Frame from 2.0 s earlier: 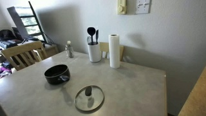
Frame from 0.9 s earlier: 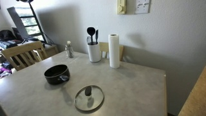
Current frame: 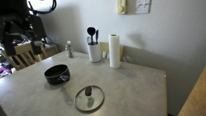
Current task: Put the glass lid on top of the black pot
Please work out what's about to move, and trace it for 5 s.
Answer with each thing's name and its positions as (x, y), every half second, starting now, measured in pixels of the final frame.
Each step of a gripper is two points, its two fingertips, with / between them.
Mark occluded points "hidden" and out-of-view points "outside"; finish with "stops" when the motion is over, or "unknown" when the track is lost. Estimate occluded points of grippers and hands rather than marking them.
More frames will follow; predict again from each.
gripper: (38, 53)/(13, 55) (52, 54)/(27, 57) (67, 68)/(45, 70) (74, 86)/(55, 84) (81, 84)/(64, 82) (91, 88)/(77, 86) (92, 88)/(78, 87) (93, 92)/(78, 92) (92, 96)/(80, 96) (90, 95)/(83, 95) (91, 94)/(85, 93)

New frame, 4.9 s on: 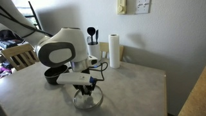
glass lid: (88, 97) (96, 88) (96, 74) (91, 64) (78, 62) (68, 65) (65, 65) (56, 67) (50, 68) (56, 69) (57, 68)
gripper: (90, 95)/(84, 95) (97, 85)/(91, 85) (97, 70)/(91, 72) (92, 60)/(86, 62) (80, 58)/(75, 60) (70, 61)/(65, 63) (68, 61)/(63, 63) (59, 63)/(53, 64) (53, 64)/(47, 65) (58, 66)/(52, 68) (60, 65)/(55, 66)

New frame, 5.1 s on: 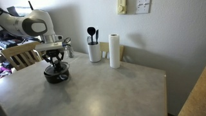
glass lid: (57, 68) (57, 69) (56, 69) (57, 69) (59, 67) (59, 67) (59, 67) (54, 67) (53, 66) (56, 65) (56, 65)
gripper: (60, 65)/(55, 66) (60, 65)/(54, 66) (57, 67)/(51, 68) (59, 66)/(54, 67) (62, 63)/(56, 64) (62, 63)/(56, 64) (62, 64)/(56, 65) (56, 63)/(51, 64) (56, 63)/(51, 65) (59, 62)/(54, 64) (58, 62)/(53, 64)

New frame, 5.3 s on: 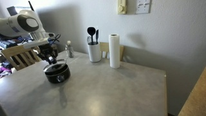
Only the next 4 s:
glass lid: (55, 65) (54, 66) (52, 67) (52, 67) (54, 68) (55, 69) stops
gripper: (56, 63)/(51, 64) (54, 63)/(49, 64) (53, 63)/(48, 65) (53, 64)/(48, 66) (57, 65)/(52, 66) (56, 66)/(51, 67) (55, 66)/(50, 68) (55, 67)/(50, 68) (58, 65)/(48, 68)

